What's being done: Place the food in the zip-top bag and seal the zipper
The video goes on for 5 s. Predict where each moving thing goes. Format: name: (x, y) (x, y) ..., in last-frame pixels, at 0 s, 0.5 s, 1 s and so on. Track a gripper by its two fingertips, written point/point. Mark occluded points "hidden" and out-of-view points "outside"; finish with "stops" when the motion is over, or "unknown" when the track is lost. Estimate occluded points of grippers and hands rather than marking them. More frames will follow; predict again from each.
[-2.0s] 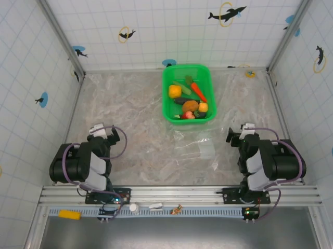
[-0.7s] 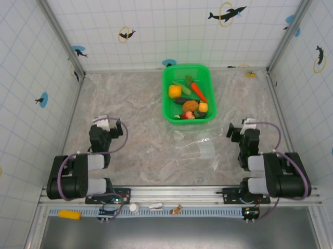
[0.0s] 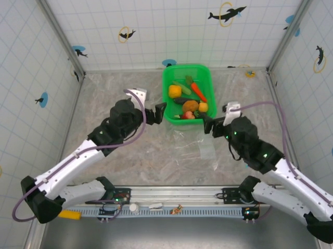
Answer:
clear zip-top bag: (208, 148) (208, 148) (208, 148) (201, 148) (186, 150) (179, 151) (179, 151) (178, 151) (174, 149) (171, 147) (168, 148)
robot's left gripper: (147, 99)/(166, 104) (172, 137)/(186, 140) (169, 151)/(180, 153) (170, 150)/(170, 150) (135, 147)/(143, 149) (162, 134)/(169, 135) (163, 149)/(170, 151) (158, 151)/(165, 153) (158, 149)/(165, 152) (163, 142)/(171, 144) (183, 131)/(193, 131)
robot's right gripper: (203, 115)/(224, 111) (220, 125)/(238, 128) (218, 135)/(234, 139) (212, 136)/(229, 140) (207, 143)/(222, 146) (206, 145)/(217, 150) (206, 146)/(216, 152) (202, 146)/(209, 151) (201, 146)/(203, 148) (199, 144)/(199, 144) (193, 138)/(193, 138)

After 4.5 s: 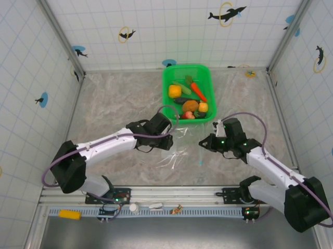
clear zip-top bag: (171, 147) (168, 148) (166, 148) (164, 148) (165, 148) (167, 147) (169, 145) (170, 144) (170, 145) (169, 145) (167, 139)
robot's left gripper: (163, 142)/(172, 144) (183, 131)/(193, 131) (185, 134)/(196, 133) (189, 138)/(192, 138) (187, 133)/(187, 133) (190, 135)/(190, 135) (181, 141)/(185, 142) (181, 137)/(185, 137) (185, 133)/(190, 134) (186, 138)/(187, 138) (178, 125)/(178, 125)
robot's right gripper: (199, 144)/(199, 144) (193, 139)/(193, 138) (190, 143)/(190, 143) (191, 143)/(191, 143) (198, 131)/(208, 131) (192, 135)/(197, 136) (195, 133)/(195, 133) (192, 134)/(192, 134) (192, 135)/(192, 135) (192, 135)/(192, 135) (199, 141)/(199, 141)

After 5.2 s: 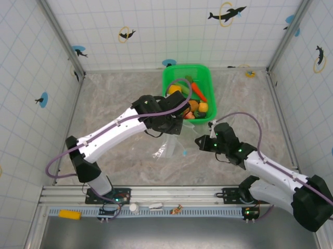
clear zip-top bag: (166, 137) (160, 135) (153, 133) (145, 126) (146, 127) (152, 130) (152, 131) (156, 126) (163, 122) (167, 117) (169, 114)
green plastic basket: (188, 94) (188, 94) (188, 94) (188, 94) (201, 112) stops
brown potato: (190, 106) (190, 106) (190, 106) (189, 105) (201, 121) (202, 122) (200, 121) (199, 113) (187, 106) (182, 116) (161, 128)
yellow bell pepper: (175, 91) (175, 91) (175, 91) (175, 91) (184, 105) (185, 108) (184, 106) (184, 105) (185, 106) stops
small orange fruit: (203, 107) (203, 107) (203, 107) hidden (214, 118) hidden (216, 120) (216, 119) (216, 119) hidden (216, 119)
slender dark eggplant: (191, 116) (191, 116) (191, 116) (191, 114) (205, 131) stops
plump dark eggplant: (187, 101) (187, 101) (187, 101) (186, 100) (196, 115) stops
red fruit with green leaves: (189, 115) (189, 115) (189, 115) (188, 115) (206, 137) stops
orange carrot: (197, 90) (197, 90) (197, 90) (197, 90) (206, 103) (206, 103) (206, 103) (206, 103) (206, 103) (206, 103) hidden
light green cucumber: (182, 88) (182, 88) (182, 88) (182, 88) (191, 101) stops
robot's left gripper: (173, 128)/(173, 128) (158, 128)/(158, 128) (163, 124)/(163, 124) (151, 118)/(151, 118) (153, 120)/(153, 120) (161, 122)/(161, 122) (162, 124)/(162, 124) (163, 120)/(163, 120) (171, 113)/(171, 113) (171, 110)/(171, 110) (171, 105)/(171, 105)
robot's right gripper: (195, 140)/(196, 141) (194, 113)/(203, 116) (191, 101)/(201, 105) (188, 116)/(199, 117) (209, 133)/(222, 135) (201, 116)/(211, 123) (196, 117)/(205, 125) (196, 110)/(204, 115) (184, 107)/(191, 109) (179, 117)/(187, 118) (171, 111)/(184, 111)

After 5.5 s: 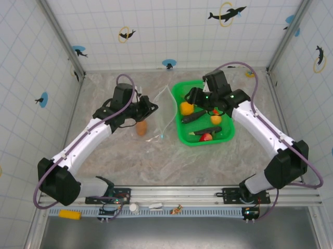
yellow bell pepper: (187, 108) (187, 108) (188, 108) (191, 100) (183, 95) (172, 104) (166, 116) (154, 125) (151, 127) stops
robot's left gripper: (157, 107)/(157, 107) (157, 107)/(157, 107) (155, 108)/(155, 108) (157, 107)/(157, 107) (162, 105)/(162, 105) stops
robot's right gripper: (185, 98)/(196, 102) (178, 102)/(196, 103) (181, 112)/(194, 112) (188, 104)/(199, 105) (172, 99)/(183, 97) (166, 107)/(177, 107) (170, 113)/(182, 112) (165, 109)/(180, 108) (198, 102)/(213, 105) (206, 120)/(221, 120) (207, 120)/(219, 119)

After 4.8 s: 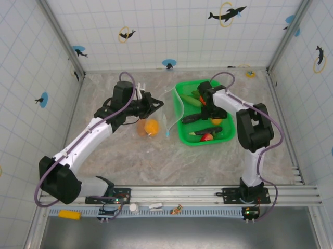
small orange fruit: (216, 119) (213, 117) (204, 100) (177, 107) (167, 109) (163, 121) stops
slender dark eggplant: (207, 131) (207, 131) (207, 131) (207, 131) (207, 131) (207, 131) (207, 131) (207, 131) (207, 130) (196, 122) (185, 113)
robot's right gripper: (208, 118)/(222, 117) (208, 117)/(217, 117) (198, 100)/(208, 101) (171, 107)/(180, 108) (162, 106)/(174, 106) (164, 104)/(176, 104) (205, 109)/(216, 114) (205, 125)/(217, 130) (205, 128)/(211, 131) (209, 112)/(215, 116) (190, 89)/(197, 89)

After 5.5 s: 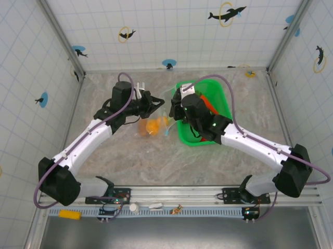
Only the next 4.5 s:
brown potato: (144, 127) (150, 128) (149, 128) (148, 128) stops
small orange fruit: (162, 121) (168, 117) (169, 117) (166, 117) (164, 117) (164, 118) (164, 118) (164, 118) (163, 119) (156, 123)
slender dark eggplant: (174, 105) (170, 106) (168, 109) (164, 111) (163, 112) stops
red fruit with green leaves: (208, 137) (208, 137) (208, 137) (208, 137) (207, 134) (206, 127) (205, 121) (185, 100) (166, 100) (166, 106)
robot's left gripper: (164, 102)/(164, 102) (164, 96)/(164, 96) (164, 96)/(164, 96) (157, 98)/(157, 98) stops
robot's right gripper: (173, 100)/(180, 98) (165, 100)/(176, 99) (168, 97)/(179, 96) (195, 101)/(208, 103) (200, 131)/(218, 133) (198, 141)/(211, 143) (200, 130)/(210, 132) (185, 93)/(196, 94) (157, 95)/(167, 93) (161, 99)/(171, 98)

